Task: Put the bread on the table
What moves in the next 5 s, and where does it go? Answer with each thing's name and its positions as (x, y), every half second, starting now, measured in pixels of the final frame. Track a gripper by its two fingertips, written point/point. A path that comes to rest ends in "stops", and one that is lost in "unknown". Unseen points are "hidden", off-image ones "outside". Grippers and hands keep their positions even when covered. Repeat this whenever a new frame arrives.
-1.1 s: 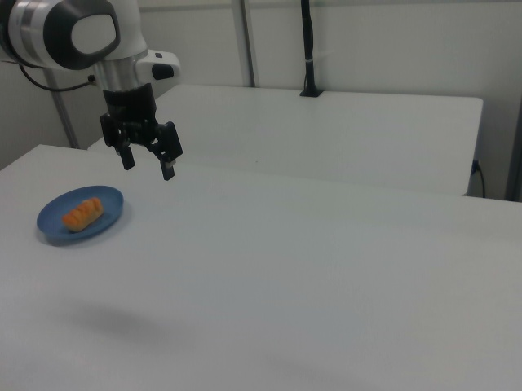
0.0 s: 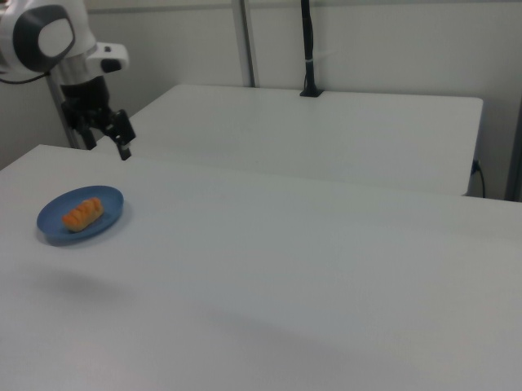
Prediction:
golden bread roll: (83, 214) (83, 214) (83, 214) (83, 214) (83, 214) (83, 211) (83, 208) (82, 204) (91, 209) (101, 217) (133, 260)
gripper: (127, 159)/(96, 150) (99, 176)/(74, 165) (88, 199)/(62, 190) (93, 210)/(69, 201) (93, 218)/(69, 210) (89, 218)/(67, 211) (86, 217)/(74, 214) (82, 206)/(76, 205) (87, 187)/(82, 186) (101, 218)/(96, 217) (136, 261)/(129, 261)

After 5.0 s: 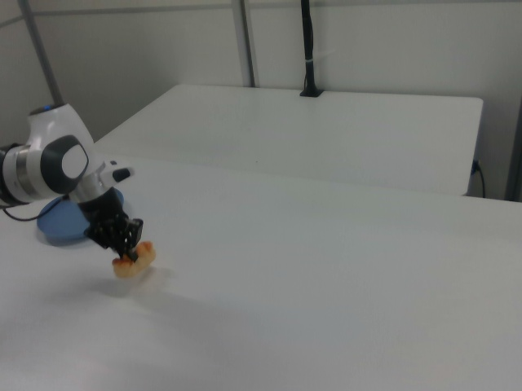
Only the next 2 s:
golden bread roll: (134, 260) (107, 280) (104, 284) (101, 289) (99, 292)
gripper: (136, 260)/(130, 260) (110, 282)/(102, 283) (109, 277)/(78, 279) (148, 218)/(114, 217) (170, 182)/(137, 175)

